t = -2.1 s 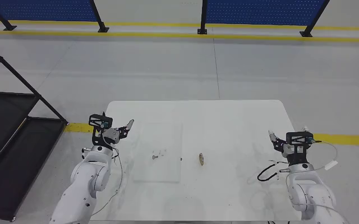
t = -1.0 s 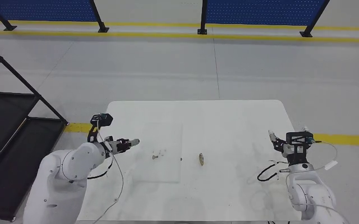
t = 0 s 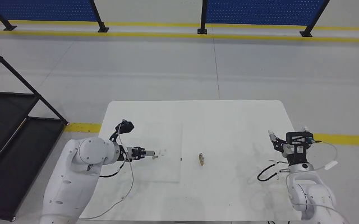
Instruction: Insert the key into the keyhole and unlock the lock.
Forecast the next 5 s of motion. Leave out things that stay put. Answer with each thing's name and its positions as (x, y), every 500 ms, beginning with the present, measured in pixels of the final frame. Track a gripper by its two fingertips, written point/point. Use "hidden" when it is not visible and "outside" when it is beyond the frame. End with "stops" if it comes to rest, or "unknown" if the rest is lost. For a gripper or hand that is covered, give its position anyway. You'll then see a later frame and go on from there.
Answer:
small silver key: (155, 157) (155, 157) (155, 157) (155, 157) (155, 157) (155, 157) (151, 156) (148, 155) (147, 153) (147, 151) (146, 150)
robot's left gripper: (131, 155)/(156, 153) (138, 153)/(157, 156) (145, 155)/(158, 158) (148, 156)/(158, 158) (151, 157)/(158, 158) (154, 158)/(155, 158) (151, 157)/(151, 157) (144, 158)/(144, 158) (147, 155)/(147, 155) (145, 152)/(145, 152) (143, 149)/(143, 149)

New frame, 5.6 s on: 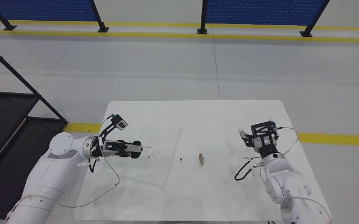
brass padlock: (201, 159) (201, 159) (201, 159) (201, 159) hidden hidden hidden hidden hidden hidden (187, 149)
robot's right gripper: (236, 130)/(271, 121) (205, 148)/(234, 136) (195, 150)/(225, 140) (195, 151)/(225, 140) (187, 165)/(215, 149) (186, 168)/(212, 151) (194, 166)/(209, 156) (196, 164)/(207, 157) (197, 163)/(203, 159) (194, 155)/(195, 155) (183, 149)/(183, 149)

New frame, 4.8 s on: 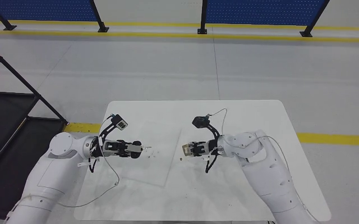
small silver key: (145, 147) (145, 147) (145, 147) (145, 147) (145, 147) (145, 147) (152, 151) (158, 156) (160, 156) stops
brass padlock: (188, 150) (185, 148) (184, 150) (181, 154) (179, 156) (179, 156) (179, 153) (177, 154) stops
robot's left gripper: (143, 149)/(143, 149) (143, 149)/(143, 149) (143, 149)/(143, 149) (143, 149)/(143, 149) (143, 149)/(143, 149) (143, 149)/(143, 149) (150, 155)/(150, 155) (156, 157)/(156, 157) (158, 157)/(158, 157) stops
robot's right gripper: (186, 151)/(186, 151) (181, 150)/(181, 150) (180, 150)/(180, 150) (178, 154)/(178, 154) (176, 156)/(176, 157) (176, 156)/(176, 157) (176, 153)/(176, 154) (173, 155)/(173, 155) stops

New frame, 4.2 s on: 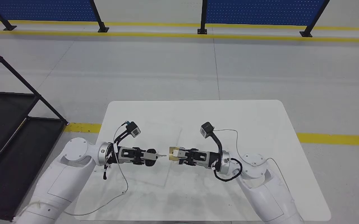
small silver key: (160, 156) (161, 155) (162, 155) (163, 153) (164, 153) (164, 153) (160, 153) (159, 157) (160, 162) (161, 166) (162, 166)
brass padlock: (176, 153) (176, 153) (176, 153) (176, 153) (176, 153) (176, 153) (176, 154) (176, 157) (176, 161) (176, 165) (175, 166)
robot's left gripper: (158, 157)/(158, 157) (158, 157)/(158, 157) (160, 156)/(160, 156) (160, 155)/(160, 155) (161, 154)/(161, 154) (163, 156)/(163, 156) (159, 156)/(159, 156) (154, 161)/(154, 161) (156, 167)/(156, 167) (158, 168)/(158, 168) (159, 168)/(159, 168)
robot's right gripper: (172, 154)/(172, 154) (172, 154)/(172, 154) (172, 154)/(172, 154) (172, 154)/(172, 154) (172, 154)/(172, 154) (172, 154)/(172, 154) (172, 154)/(172, 154) (174, 159)/(174, 159) (174, 167)/(174, 167) (172, 167)/(172, 167) (171, 168)/(172, 168)

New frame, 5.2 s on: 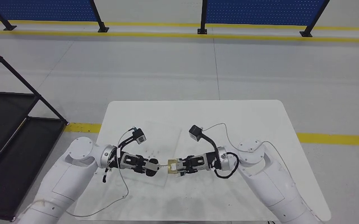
brass padlock: (175, 166) (174, 166) (175, 169) (175, 171) (175, 171) (175, 171) (175, 172) (174, 173) (174, 174) (174, 175) (174, 177)
robot's right gripper: (171, 169)/(171, 169) (171, 169)/(171, 169) (172, 171)/(172, 172) (172, 173)/(172, 173) (172, 174)/(172, 174) (172, 174)/(172, 174) (172, 174)/(172, 174) (171, 176)/(171, 176) (171, 176)/(171, 176) (171, 178)/(171, 178) (170, 179)/(171, 179)

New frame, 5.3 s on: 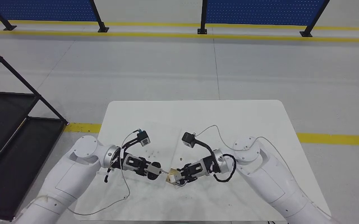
small silver key: (163, 171) (164, 173) (166, 174) (167, 175) (167, 174) (167, 170) (167, 165) (167, 163) (166, 160) stops
brass padlock: (174, 178) (174, 179) (173, 180) (173, 179) (173, 177) (174, 173) (174, 169) (174, 166) (174, 162) stops
robot's left gripper: (161, 172)/(161, 172) (162, 173)/(162, 173) (164, 174)/(164, 174) (165, 176)/(165, 176) (165, 176)/(165, 176) (162, 173)/(158, 165) (158, 161)/(149, 147) (158, 162)/(149, 147) (158, 162)/(149, 147) (160, 164)/(151, 153) (162, 163)/(156, 156)
robot's right gripper: (170, 181)/(170, 181) (170, 183)/(170, 183) (169, 183)/(169, 183) (168, 182)/(169, 182) (168, 181)/(169, 181) (168, 176)/(169, 176) (170, 170)/(170, 170) (169, 170)/(169, 170) (169, 163)/(169, 163) stops

